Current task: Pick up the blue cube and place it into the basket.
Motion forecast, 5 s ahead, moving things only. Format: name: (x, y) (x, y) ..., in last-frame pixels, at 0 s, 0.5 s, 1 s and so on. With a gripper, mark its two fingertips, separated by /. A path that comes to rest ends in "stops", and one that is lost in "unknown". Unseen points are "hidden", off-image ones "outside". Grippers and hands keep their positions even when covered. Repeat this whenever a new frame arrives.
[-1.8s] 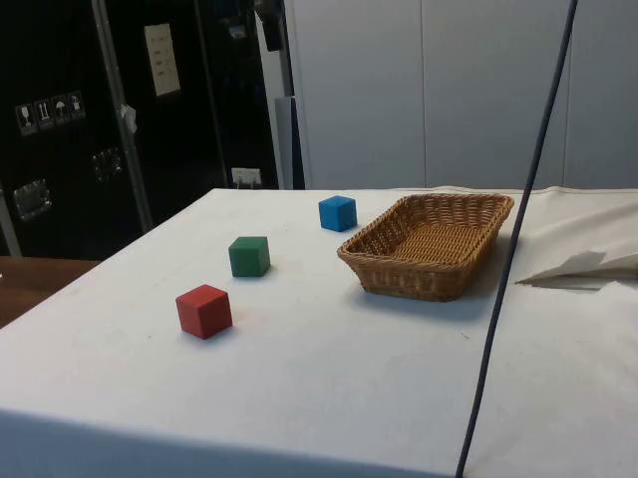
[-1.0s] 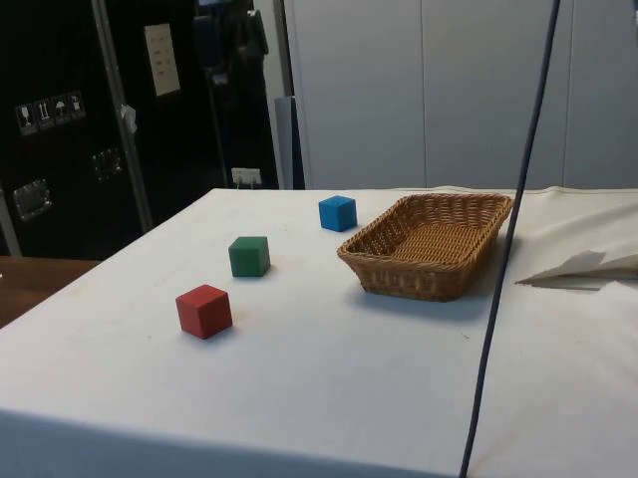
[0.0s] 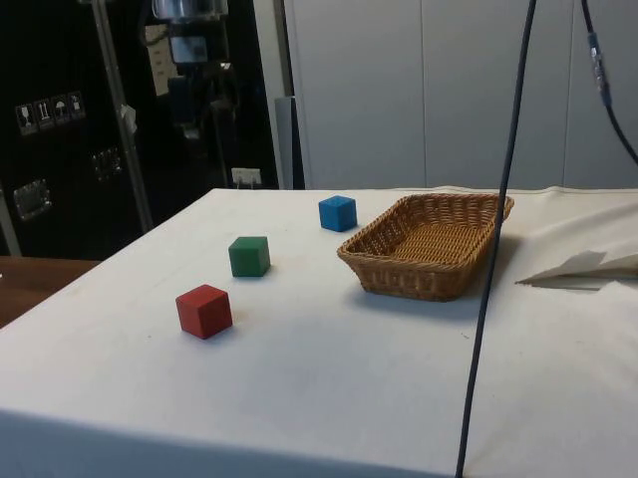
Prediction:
green cube: (249, 257) (249, 257) (249, 257) (249, 257) (249, 257) (249, 257) (249, 257) (249, 256) (249, 256) (249, 244) (252, 220)
black two-finger gripper: (197, 158)/(228, 142) (205, 180)/(230, 162) (214, 199)/(233, 179) (225, 218)/(242, 196) (232, 239)/(248, 216) (239, 258)/(254, 234) (243, 267)/(256, 244) (245, 267)/(254, 249) (245, 267)/(254, 249) (244, 255)/(254, 237) (246, 229)/(257, 213)

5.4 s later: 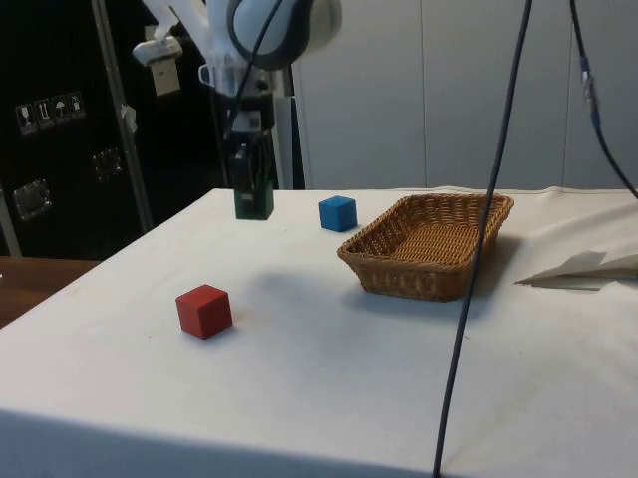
green cube: (254, 200) (266, 173) (281, 152) (300, 136) (319, 131) (344, 128) (372, 128) (397, 135) (414, 155) (426, 184) (436, 213)
black two-finger gripper: (248, 209)/(259, 193) (260, 181)/(271, 166) (276, 159)/(287, 145) (296, 143)/(305, 129) (315, 138)/(323, 124) (341, 135)/(346, 122) (371, 136)/(374, 122) (396, 143)/(397, 129) (414, 164)/(413, 148) (427, 194)/(425, 177) (437, 224)/(434, 206)

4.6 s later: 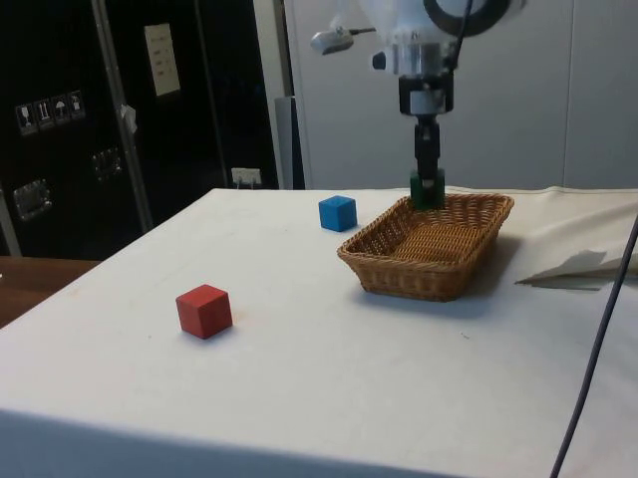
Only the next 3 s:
green cube: (428, 189) (438, 219) (439, 235) stops
black two-finger gripper: (429, 199)/(427, 182) (439, 230)/(436, 212) (440, 247)/(437, 228) (440, 249)/(437, 225) (432, 232)/(431, 206) (420, 209)/(420, 184) (403, 192)/(405, 169)

